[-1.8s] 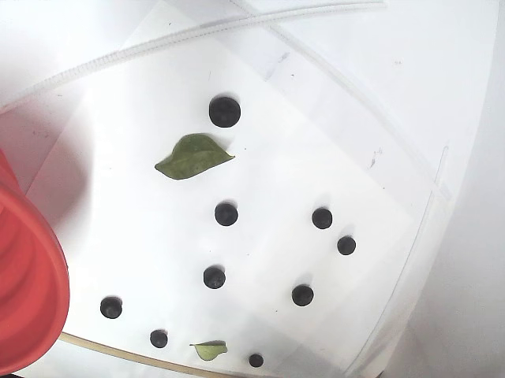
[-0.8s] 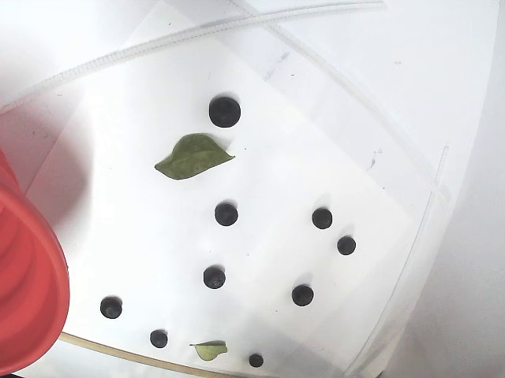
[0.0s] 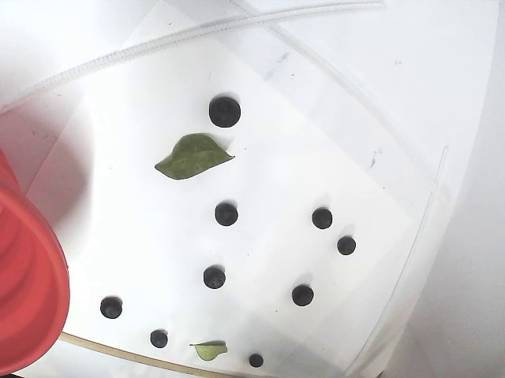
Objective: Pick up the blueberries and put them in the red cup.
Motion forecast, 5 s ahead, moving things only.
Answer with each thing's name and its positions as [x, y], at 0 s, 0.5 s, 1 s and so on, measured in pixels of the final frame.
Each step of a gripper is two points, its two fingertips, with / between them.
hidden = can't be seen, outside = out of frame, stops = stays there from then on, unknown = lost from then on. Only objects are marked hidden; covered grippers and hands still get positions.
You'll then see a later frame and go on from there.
pink-tipped gripper: outside outside outside outside outside outside outside outside outside [392, 363]/[410, 366] [393, 341]/[411, 344]

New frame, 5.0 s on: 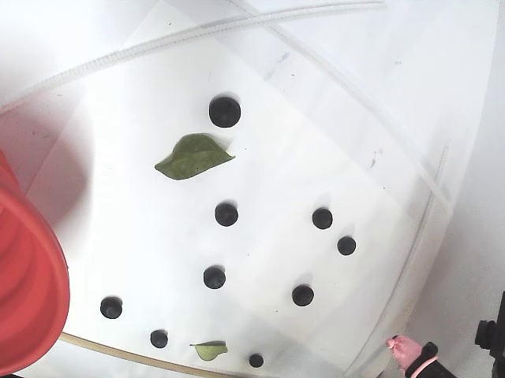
pink-tipped gripper: [393, 341]/[411, 344] [375, 320]/[393, 323] [357, 300]/[375, 303] [339, 279]/[357, 282] [327, 262]/[346, 265] [312, 243]/[330, 247] [310, 222]/[329, 228] [309, 212]/[328, 220] [309, 205]/[329, 216] stops

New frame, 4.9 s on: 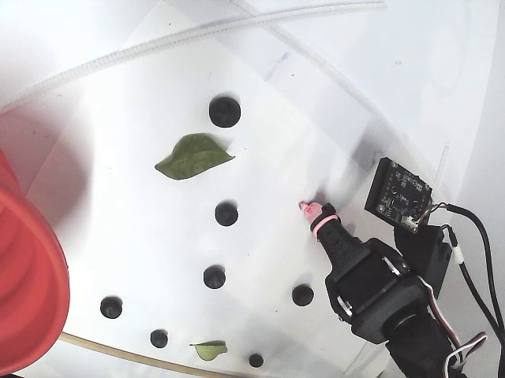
small blueberry: hidden hidden hidden [322, 232] [307, 245] [287, 287] [255, 344] hidden hidden hidden hidden
pink-tipped gripper: [306, 206]/[326, 217] [313, 206]/[332, 216] [316, 209]/[337, 217] [307, 220]/[331, 227] [287, 238]/[314, 241] [262, 283]/[295, 278] [222, 346]/[264, 331] outside outside outside outside

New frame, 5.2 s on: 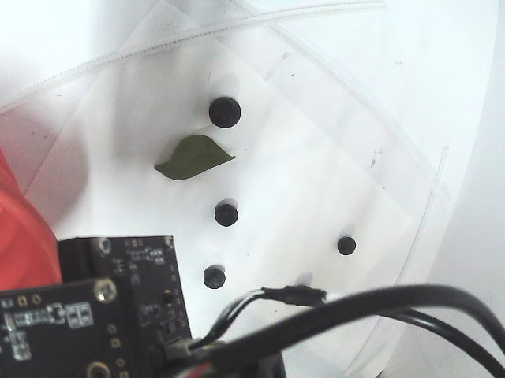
pink-tipped gripper: outside outside [2, 348]/[57, 339] [48, 342]/[104, 333] [135, 337]/[183, 328] [199, 325]/[238, 319] [234, 307]/[268, 303] [236, 291]/[273, 286] [215, 252]/[255, 246] [209, 201]/[253, 198] [202, 163]/[249, 161]

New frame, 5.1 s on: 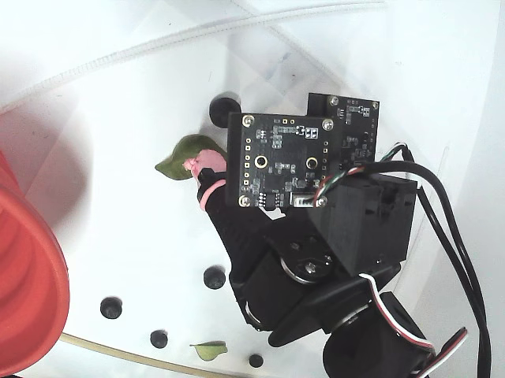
large blueberry: [225, 112] [225, 112] hidden hidden hidden [230, 127] [235, 144] [218, 179] [197, 218] [167, 263] [119, 323]
pink-tipped gripper: [200, 156]/[248, 154] [199, 125]/[247, 125] [192, 108]/[240, 108] [190, 105]/[237, 106] [193, 106]/[236, 107] [202, 115]/[245, 117] [206, 135]/[254, 135] [187, 171]/[237, 167] [161, 211]/[215, 202] [129, 258]/[185, 243] [66, 326]/[126, 304]

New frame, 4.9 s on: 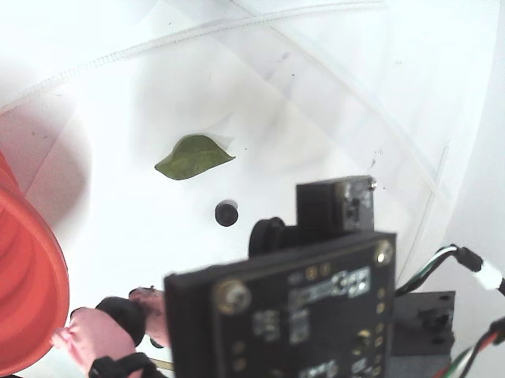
pink-tipped gripper: [78, 321]/[138, 298] [16, 347]/[79, 329] outside outside [33, 303]/[101, 290] [73, 296]/[135, 286] [138, 282]/[188, 279] [208, 270]/[250, 269] [253, 256]/[290, 257] [237, 263]/[273, 262] [230, 261]/[265, 260]

